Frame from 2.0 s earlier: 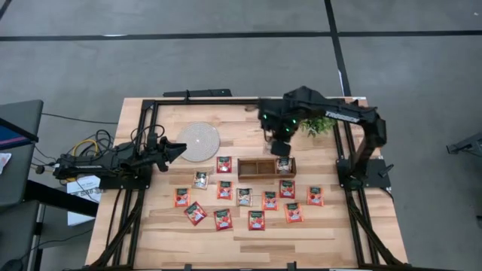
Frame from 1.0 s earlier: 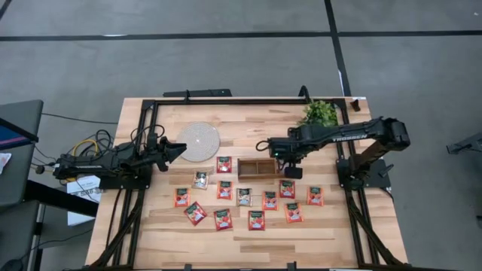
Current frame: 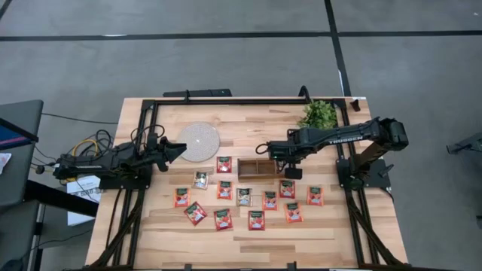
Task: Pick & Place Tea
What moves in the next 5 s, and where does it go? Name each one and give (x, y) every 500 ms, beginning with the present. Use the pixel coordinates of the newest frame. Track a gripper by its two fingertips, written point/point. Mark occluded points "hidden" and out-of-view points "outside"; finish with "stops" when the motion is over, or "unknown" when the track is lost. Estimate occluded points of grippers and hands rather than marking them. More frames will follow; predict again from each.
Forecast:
robot's left gripper: (187, 145)/(187, 148) (187, 145)/(187, 148) (187, 145)/(187, 148) (187, 145)/(187, 148) (190, 147)/(190, 150) (199, 161)/(201, 165) (195, 169)/(197, 174) (199, 168)/(201, 173) (203, 167)/(204, 173) (203, 169)/(203, 175) (203, 173)/(204, 177)
robot's right gripper: (289, 156)/(289, 156) (289, 156)/(289, 156) (288, 158)/(288, 155) (295, 156)/(295, 152) (301, 151)/(303, 149) stops

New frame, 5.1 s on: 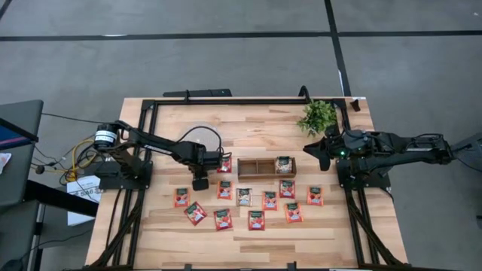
beige tea bag: hidden hidden (233, 151) (253, 150) (264, 154) (263, 154) (263, 154) (262, 154) (261, 154) (268, 154) (282, 157)
robot's left gripper: (204, 174)/(204, 176) (210, 171)/(210, 171) (225, 147)/(225, 147) (254, 142)/(254, 142) (263, 147)/(263, 147) (262, 147)/(262, 147) (262, 147)/(262, 147) (261, 145)/(261, 145) (261, 144)/(261, 145) (251, 131)/(252, 137) (234, 147)/(235, 153)
robot's right gripper: (303, 150)/(304, 148) (303, 150)/(304, 148) (299, 149)/(300, 147) (277, 154)/(278, 149) (266, 148)/(268, 141) (261, 149)/(263, 143) (262, 147)/(262, 146) (262, 146)/(262, 146) (263, 145)/(263, 145) (271, 145)/(271, 145) (284, 149)/(284, 149)

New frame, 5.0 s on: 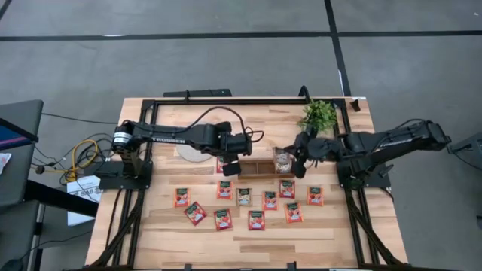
robot's left gripper: (234, 147)/(235, 153) (233, 155)/(235, 160) (242, 155)/(243, 160) (225, 154)/(227, 158) (217, 152)/(219, 156) (217, 152)/(219, 156) (217, 152)/(219, 156) (217, 152)/(219, 156) (217, 153)/(219, 158) (218, 161)/(220, 166) (230, 173)/(231, 177)
robot's right gripper: (284, 149)/(284, 149) (287, 158)/(287, 158) (287, 156)/(287, 156) (286, 157)/(286, 157) (283, 156)/(283, 156) (283, 155)/(283, 155) (283, 155)/(283, 155) (282, 157)/(284, 153) (281, 156)/(283, 150) (297, 150)/(297, 149) (309, 154)/(309, 154)

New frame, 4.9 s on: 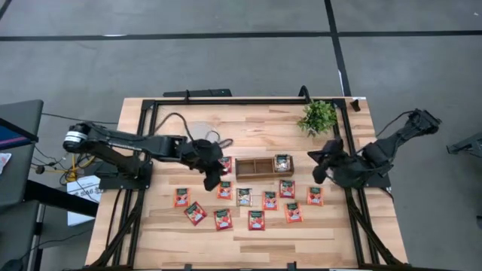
robot's left gripper: (227, 169)/(228, 174) (239, 180)/(240, 184) (247, 187)/(247, 192) (243, 196)/(243, 201) (245, 188)/(245, 193) (245, 187)/(246, 192) (244, 190)/(244, 195) (245, 194)/(245, 195) (248, 197)/(248, 197) (247, 195)/(248, 197) (243, 192)/(244, 199)
robot's right gripper: (308, 153)/(308, 153) (313, 158)/(313, 158) (310, 163)/(310, 163) (303, 163)/(303, 163) (306, 160)/(306, 160) stops

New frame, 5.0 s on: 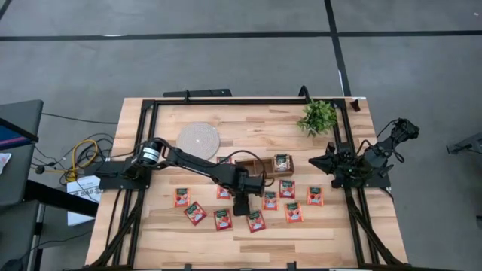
beige tea bag: (245, 199) (244, 199) (244, 199) (254, 188) (266, 175) (272, 166) (272, 160) (271, 156) stops
robot's left gripper: (243, 192)/(244, 199) (240, 193)/(241, 198) (241, 197)/(241, 197) (243, 194)/(243, 194) (267, 176)/(267, 176) (270, 158)/(270, 158) (268, 151)/(268, 151) (267, 146)/(267, 146) stops
robot's right gripper: (308, 161)/(308, 161) (308, 161)/(308, 161) (308, 161)/(308, 161) (308, 161)/(308, 161) (305, 167)/(305, 167) (293, 168)/(293, 167) (280, 155)/(282, 149) (274, 149)/(278, 142) (273, 148)/(276, 142) (271, 149)/(273, 145) (272, 148)/(272, 147)

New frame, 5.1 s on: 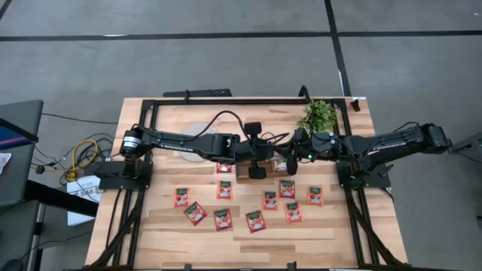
beige tea bag: (274, 154) (276, 154) (278, 152) (283, 156) (287, 159) (282, 159) (283, 159) (282, 161) stops
robot's left gripper: (270, 147)/(270, 147) (270, 146)/(270, 146) (268, 143)/(268, 148) (234, 140)/(236, 148) (232, 145)/(234, 153) stops
robot's right gripper: (272, 148)/(272, 147) (273, 146)/(273, 146) (273, 145)/(273, 145) (280, 150)/(280, 150) (289, 160)/(289, 160) (282, 156)/(282, 156) (284, 154)/(284, 154) (282, 157)/(282, 157) (281, 157)/(281, 157) (281, 154)/(282, 154) (281, 155)/(283, 152)

